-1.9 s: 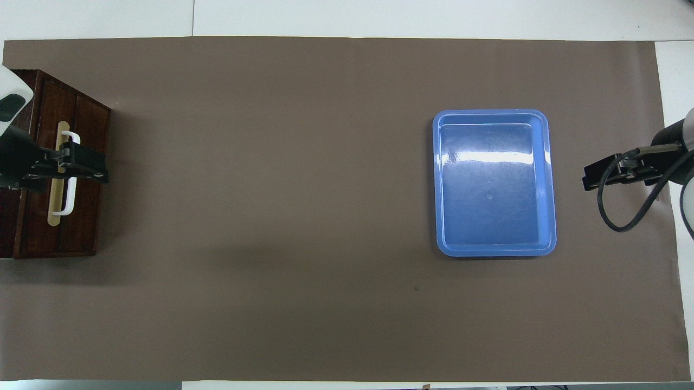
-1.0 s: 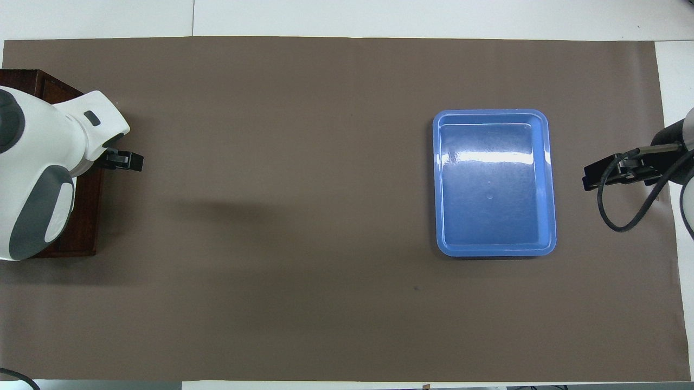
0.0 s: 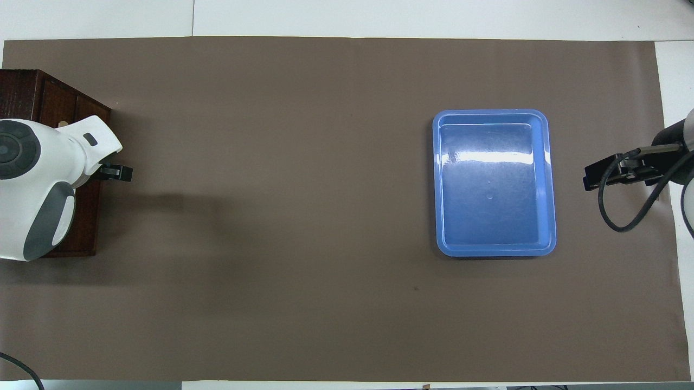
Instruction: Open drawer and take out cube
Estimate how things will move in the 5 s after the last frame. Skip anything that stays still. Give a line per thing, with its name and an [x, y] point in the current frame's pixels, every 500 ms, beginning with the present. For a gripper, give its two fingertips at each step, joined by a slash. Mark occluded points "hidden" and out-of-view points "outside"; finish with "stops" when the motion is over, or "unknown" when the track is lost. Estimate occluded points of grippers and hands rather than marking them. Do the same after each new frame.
wooden drawer with white handle: [43, 166] [43, 166] [46, 166] [62, 167] [87, 168] stops
yellow cube: hidden hidden hidden hidden [102, 177] hidden [104, 177] [104, 177] [104, 177] [96, 168] [172, 156]
robot's left gripper: [116, 169]/[66, 162] [118, 170]/[68, 162] [119, 172]/[70, 163] [168, 160]/[121, 160] [197, 164]/[152, 167] [194, 141]/[145, 151] [68, 118]/[29, 157] [80, 143]/[75, 190] [89, 150]/[91, 194] [86, 153]/[88, 180] [141, 126]/[145, 155]
robot's right gripper: [646, 178]/[589, 183] [644, 179]/[587, 184] [644, 179]/[587, 184] [644, 179]/[587, 184] [644, 179]/[587, 184] [644, 179]/[587, 184] [644, 179]/[587, 184] [620, 196]/[565, 192] [515, 235]/[468, 210] [440, 255]/[408, 216] [401, 252]/[380, 210]

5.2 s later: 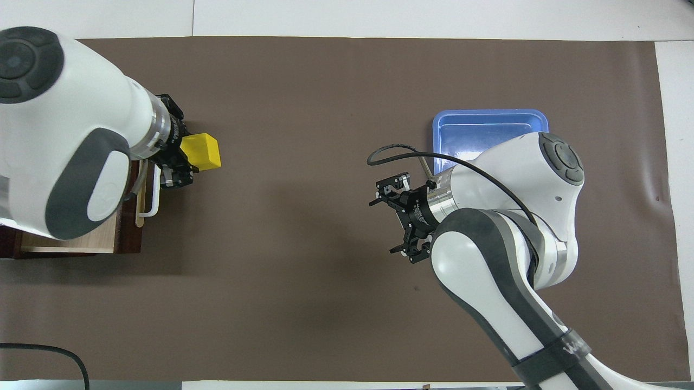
wooden drawer with white handle: [88, 168] [88, 168] [88, 168] [88, 168] [88, 168] [88, 168] [88, 168] [88, 168] [88, 168] [79, 168] [59, 167]
yellow cube: [201, 152] [278, 181] [304, 197] [314, 207] [314, 207] [314, 207] [314, 207] [313, 203] [361, 175] [451, 136] [470, 139]
robot's left gripper: [187, 136]/[191, 165] [265, 168]/[273, 194] [293, 188]/[300, 213] [298, 196]/[306, 221] [298, 196]/[306, 221] [298, 196]/[306, 221] [297, 196]/[305, 221] [288, 188]/[299, 221] [196, 148]/[206, 191] [132, 140]/[132, 184] [63, 142]/[59, 187]
robot's right gripper: [393, 247]/[374, 205] [371, 250]/[355, 208] [340, 236]/[328, 196] [328, 226]/[319, 184] [319, 232]/[309, 190] [321, 230]/[311, 189] [315, 222]/[309, 198] [315, 218]/[308, 193] [350, 190]/[346, 165] [454, 151]/[452, 126] [468, 154]/[466, 132]

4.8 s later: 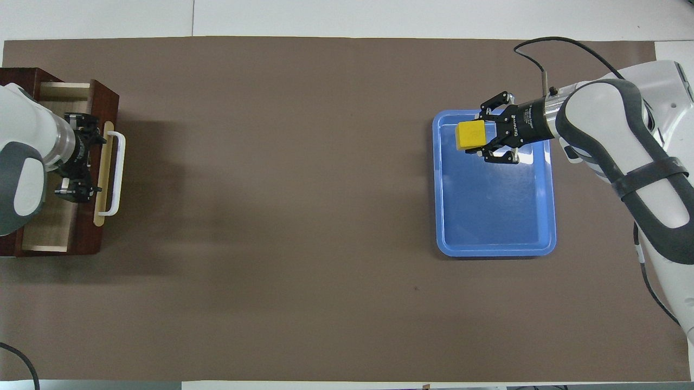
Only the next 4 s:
wooden drawer with white handle: [65, 167] [50, 166] [43, 166] stops
yellow cube: [471, 134] [470, 146] [468, 153] stops
robot's left gripper: [97, 139]/[94, 183] [48, 143]/[43, 188] [69, 132]/[59, 178] [81, 146]/[33, 183] [104, 171]/[45, 185] [112, 181]/[52, 190] [98, 181]/[37, 189] stops
robot's right gripper: [466, 150]/[465, 127] [467, 160]/[465, 137] [465, 167]/[463, 146] [464, 168]/[462, 145] [466, 171]/[463, 141] [475, 166]/[467, 127] [525, 171]/[499, 130] [611, 168]/[558, 162] [636, 176]/[581, 183]

